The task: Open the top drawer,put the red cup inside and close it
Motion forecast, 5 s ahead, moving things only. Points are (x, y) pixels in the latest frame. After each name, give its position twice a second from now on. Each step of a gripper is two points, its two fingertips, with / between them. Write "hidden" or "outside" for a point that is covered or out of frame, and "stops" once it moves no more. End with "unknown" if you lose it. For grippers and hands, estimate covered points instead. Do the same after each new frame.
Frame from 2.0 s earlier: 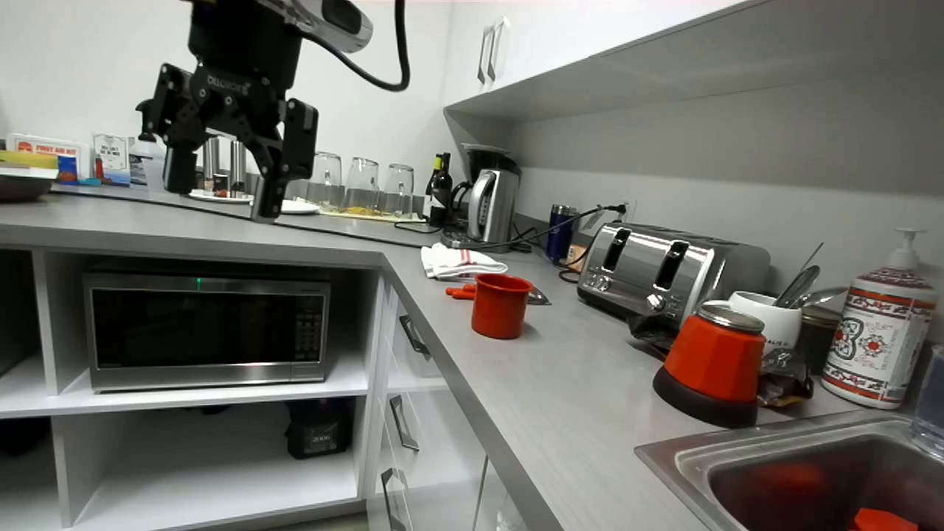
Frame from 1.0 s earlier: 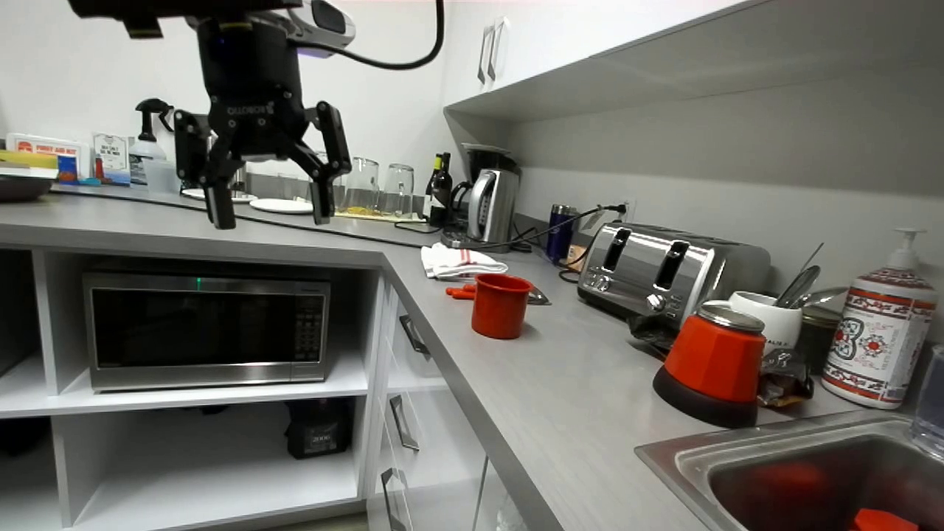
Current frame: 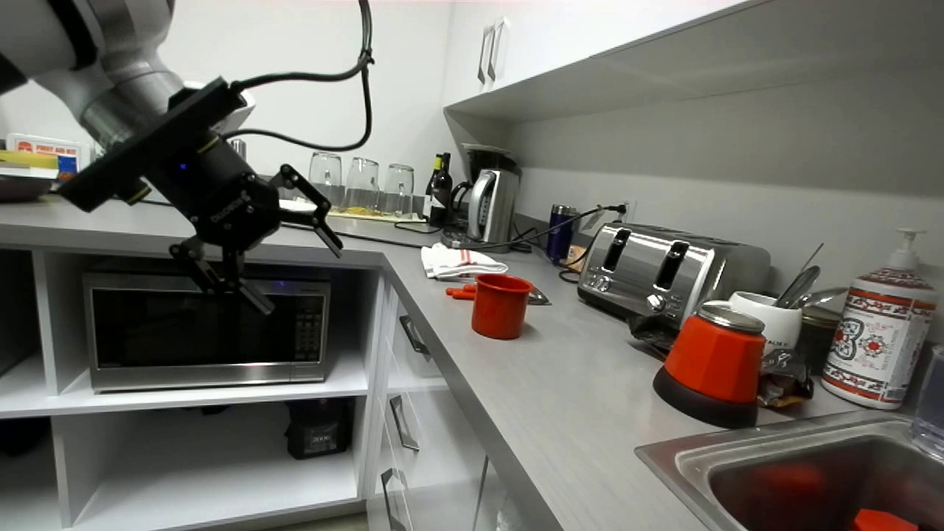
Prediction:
gripper: (339, 256)/(275, 306) (342, 277)/(278, 328) (318, 270)/(272, 331) (310, 300)/(275, 362) (356, 315)/(331, 373) (359, 319)/(335, 376) (337, 315)/(323, 372) (340, 314)/(333, 366) (361, 309)/(357, 359) (374, 318)/(372, 354) (384, 318)/(383, 347)

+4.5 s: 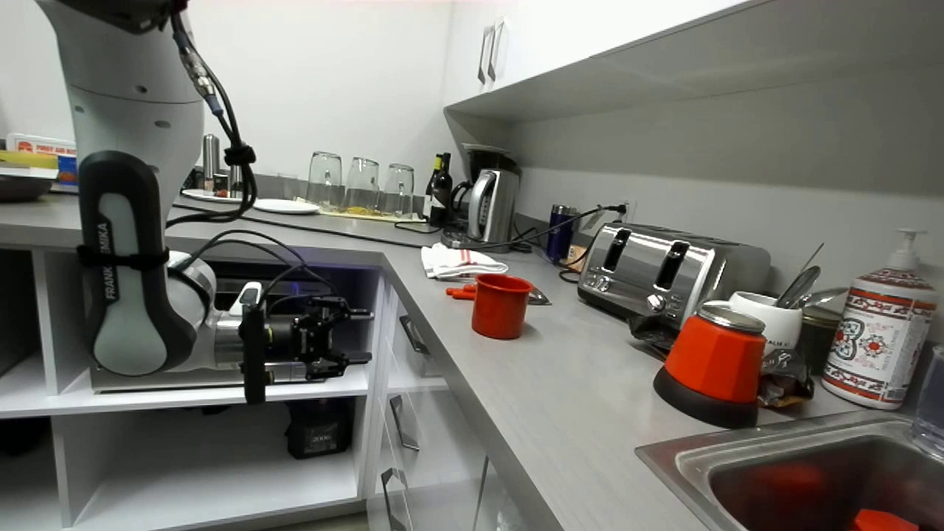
white drawer with metal handle: (423, 351) (423, 351) (423, 351) (423, 351) (423, 351) (423, 351) (423, 351) (421, 359) (411, 374) (398, 392) (359, 398)
gripper: (372, 317)/(371, 355) (383, 318)/(383, 347) (392, 315)/(392, 344) (403, 322)/(403, 349) (416, 323)/(416, 345) (421, 335)/(421, 342) (421, 335)/(420, 342) (415, 334)/(415, 342) (397, 334)/(397, 341) (348, 334)/(348, 342) (267, 335)/(267, 343)

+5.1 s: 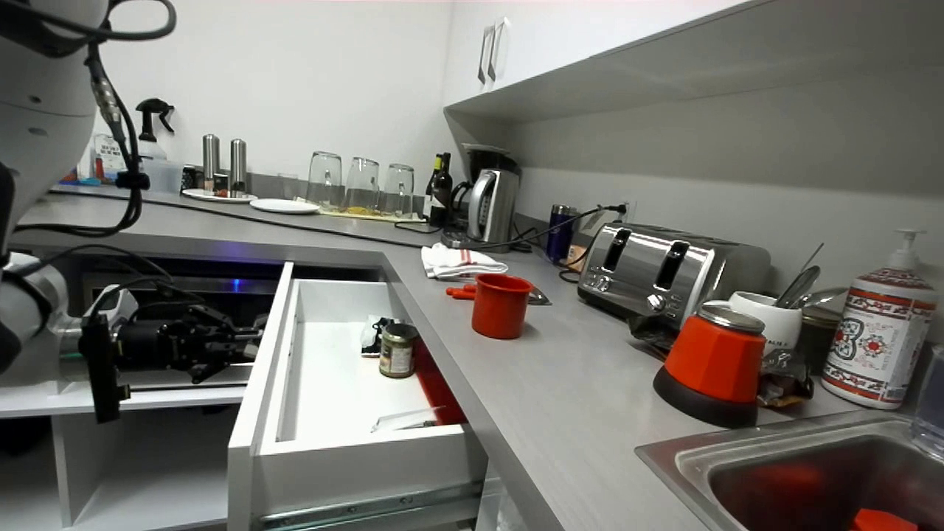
gripper: (263, 335)/(263, 343) (246, 313)/(244, 337) (216, 278)/(209, 321) (272, 241)/(256, 277) (344, 222)/(325, 253) (410, 209)/(388, 237) (464, 219)/(436, 241) (494, 255)/(461, 267) (490, 258)/(457, 270) (463, 265)/(429, 273) (472, 245)/(439, 249)

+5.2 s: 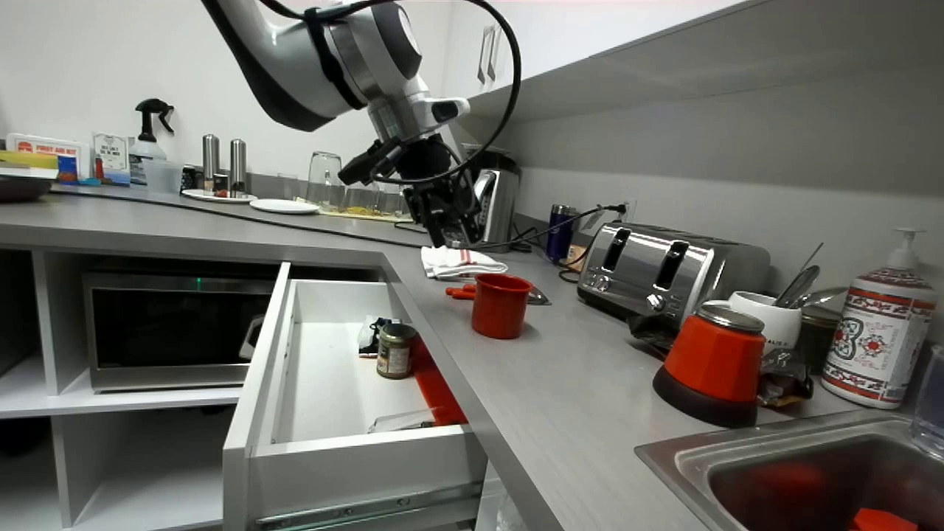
red cup: (500, 305) (500, 305) (500, 305) (500, 305) (500, 305) (478, 298) (441, 285) (404, 272) (388, 289) (377, 313) (366, 338)
gripper: (476, 247)/(444, 248) (489, 258)/(456, 256) (502, 267)/(471, 264) (506, 294)/(474, 289) (500, 309)/(482, 306) (498, 297)/(496, 297) (477, 274)/(474, 274) (401, 266)/(399, 266) (360, 282)/(358, 282) (348, 304)/(346, 304) (349, 337)/(346, 337)

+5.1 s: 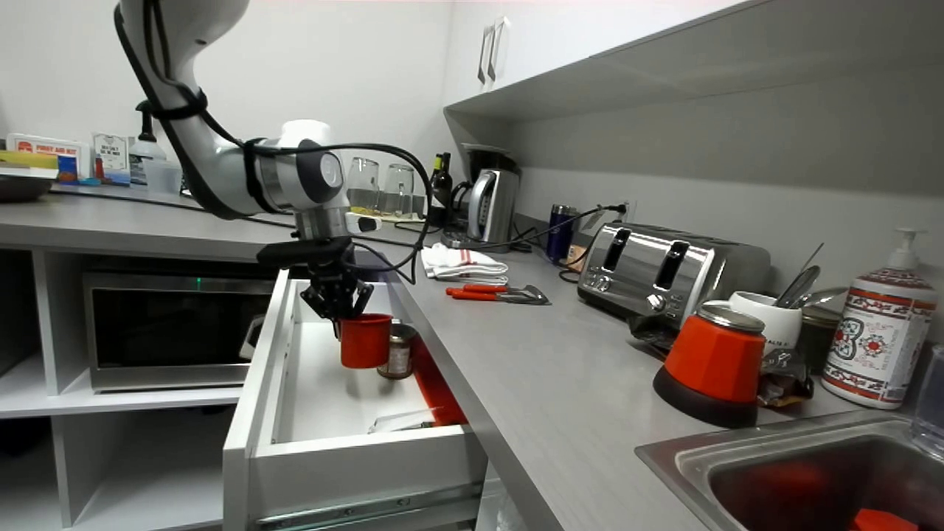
red cup: (364, 341) (363, 353) (362, 366) (361, 376) stops
gripper: (349, 341)/(346, 341) (353, 357)/(350, 357) (353, 363)/(350, 363) (368, 358)/(340, 359) (378, 334)/(345, 336) (376, 300)/(334, 302) (332, 272)/(286, 274) (281, 267)/(229, 267) (253, 288)/(197, 288) (243, 311)/(188, 309) (258, 319)/(213, 314)

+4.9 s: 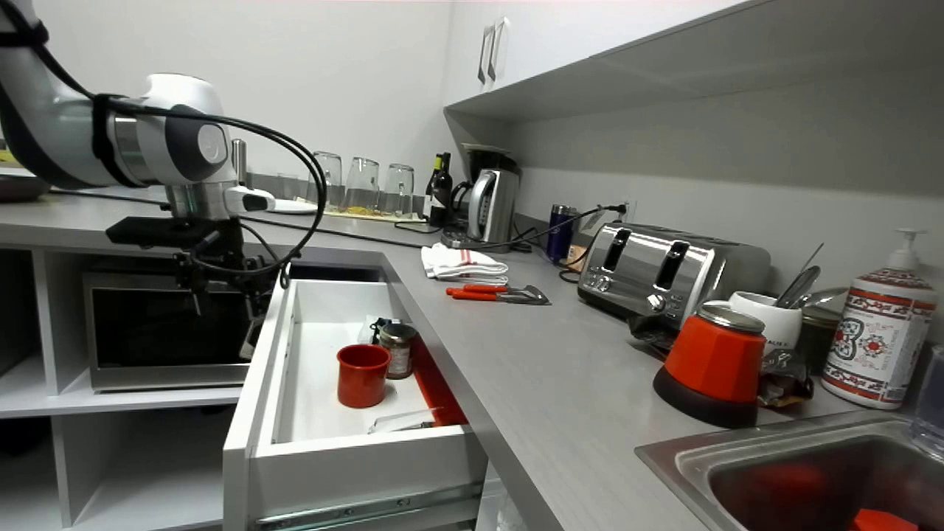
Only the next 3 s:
red cup: (361, 376) (364, 376) (381, 375) (399, 374) (411, 373) hidden hidden
white drawer with metal handle: (350, 398) (352, 398) (365, 398) (379, 397) (394, 393) (409, 377) (419, 367)
gripper: (255, 319)/(208, 314) (260, 326)/(221, 322) (260, 332)/(226, 327) (284, 338)/(257, 331) (331, 344)/(309, 337) (384, 337)/(367, 330) (355, 324)/(336, 319)

